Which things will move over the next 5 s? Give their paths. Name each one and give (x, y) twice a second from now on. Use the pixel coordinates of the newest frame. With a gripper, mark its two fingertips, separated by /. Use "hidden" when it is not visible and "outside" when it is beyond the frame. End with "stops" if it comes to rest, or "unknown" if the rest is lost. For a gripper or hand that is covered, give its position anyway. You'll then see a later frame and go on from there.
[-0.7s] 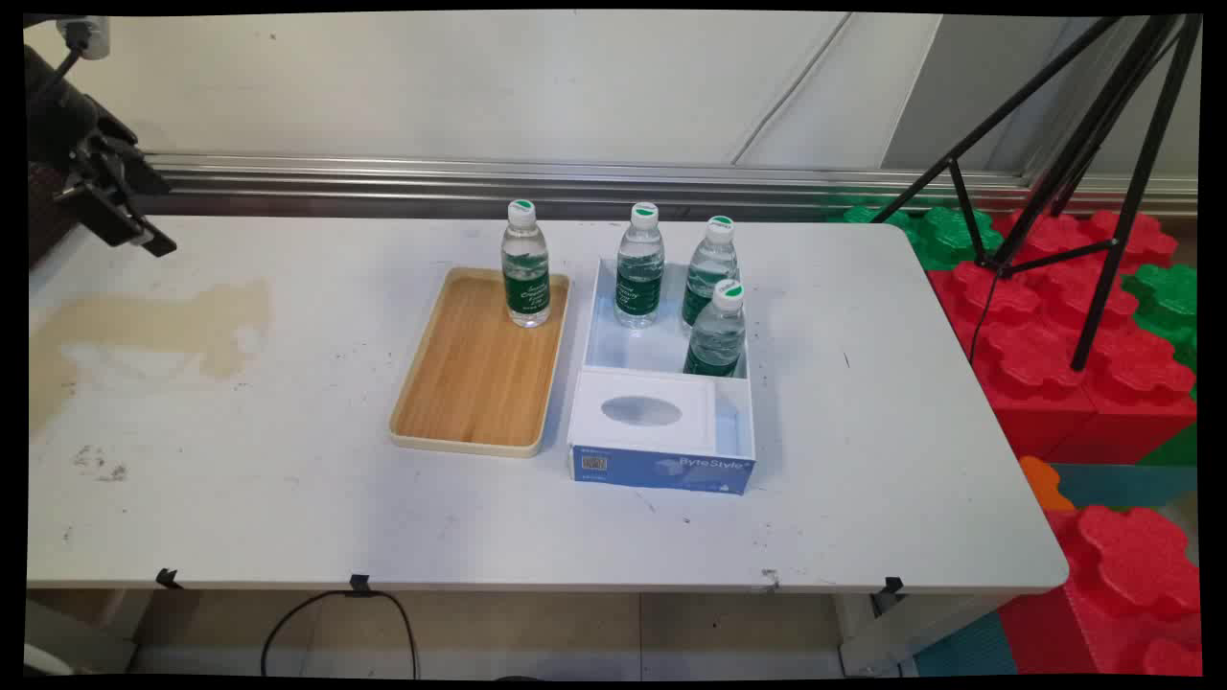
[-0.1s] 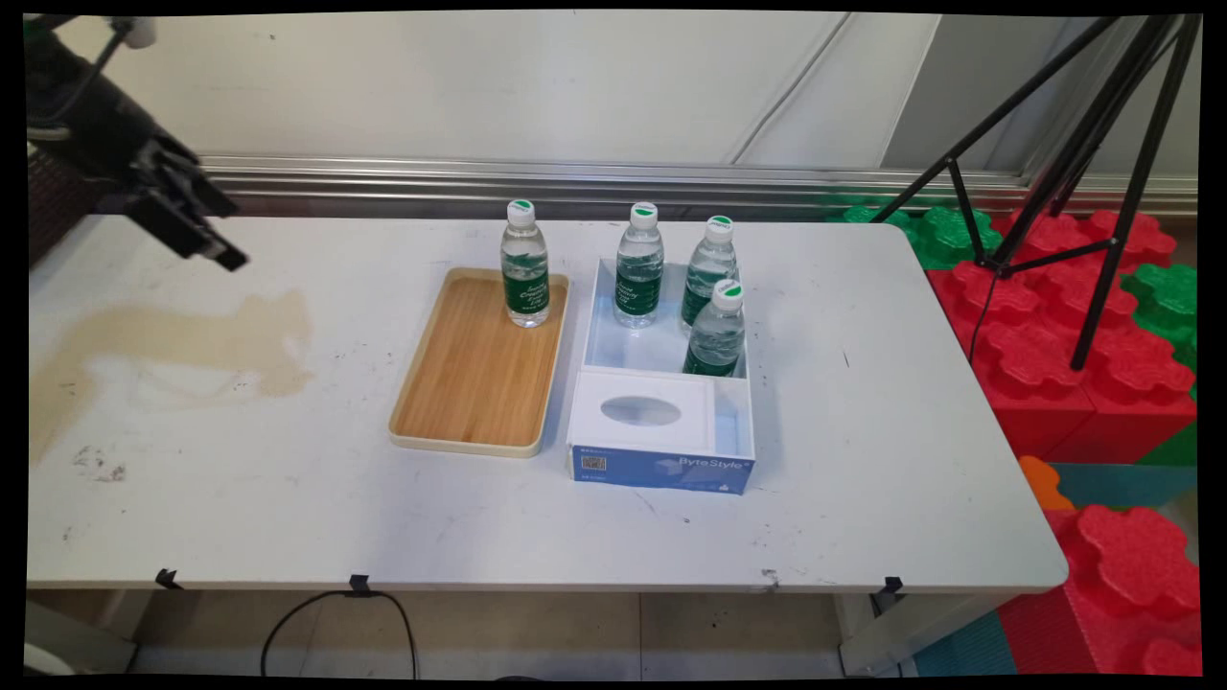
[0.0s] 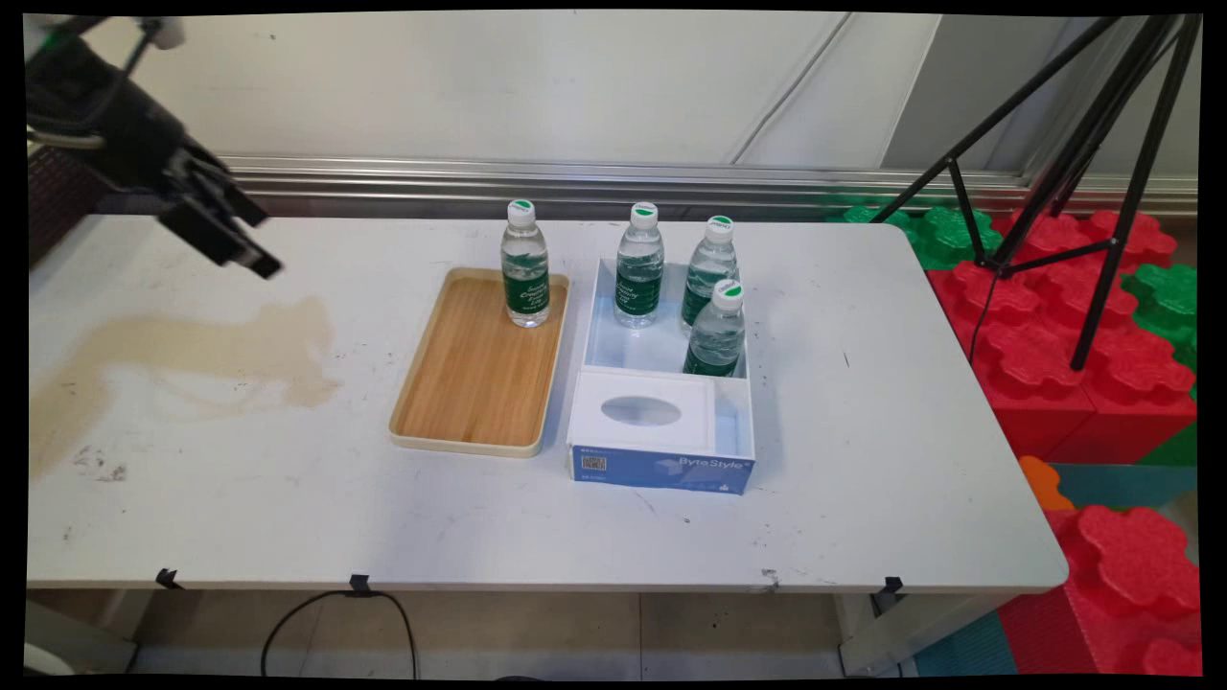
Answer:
water bottle with green label: (638, 268) (638, 268) (638, 268) (638, 268) (638, 268) (638, 268) (638, 268) (641, 264) (643, 259) (638, 237) (611, 197)
black robot gripper: (274, 268)/(263, 219) (396, 253)/(377, 205) (501, 243)/(476, 197) (570, 247)/(545, 200) (613, 258)/(591, 210) (638, 271)/(618, 222) (656, 280)/(633, 230) (661, 271)/(641, 232) (667, 262)/(649, 233) (664, 239)/(646, 214) (637, 196)/(620, 171)

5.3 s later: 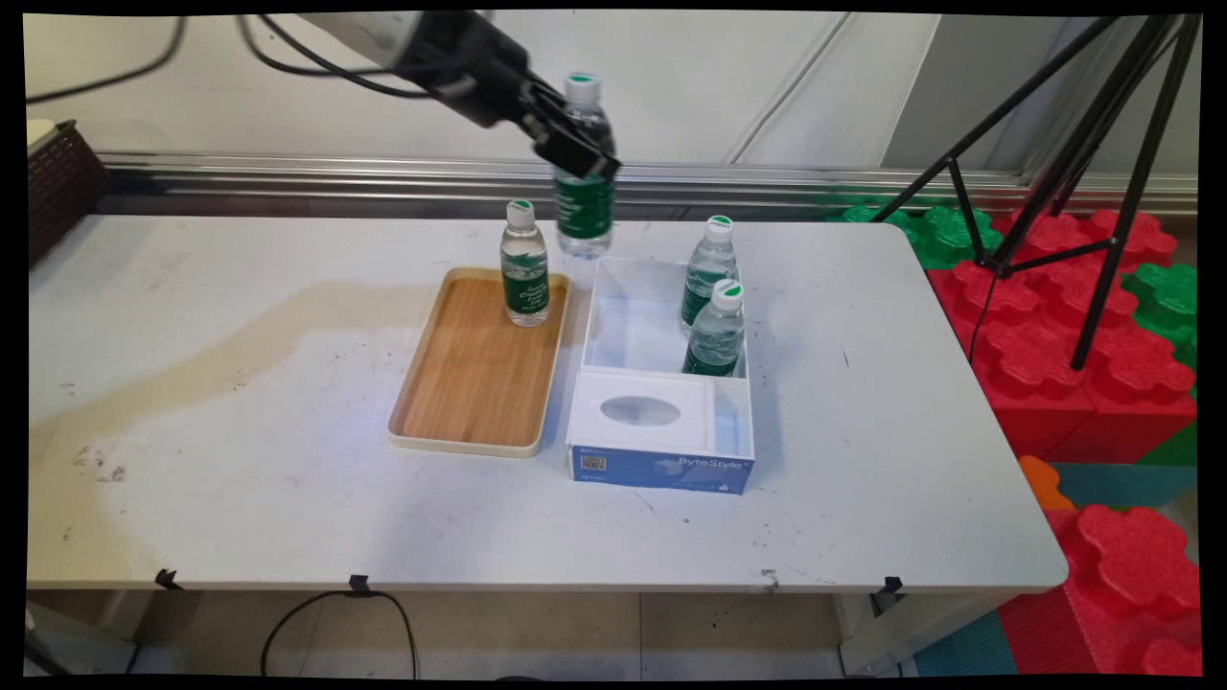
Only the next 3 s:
water bottle with green label: (585, 171) (512, 202) (459, 241) (460, 289) (477, 330) (489, 359) (497, 374)
black robot gripper: (612, 169)/(596, 144) (536, 202)/(523, 175) (480, 244)/(471, 214) (478, 295)/(484, 260) (491, 339)/(497, 301) (503, 371)/(515, 332) (512, 393)/(525, 335)

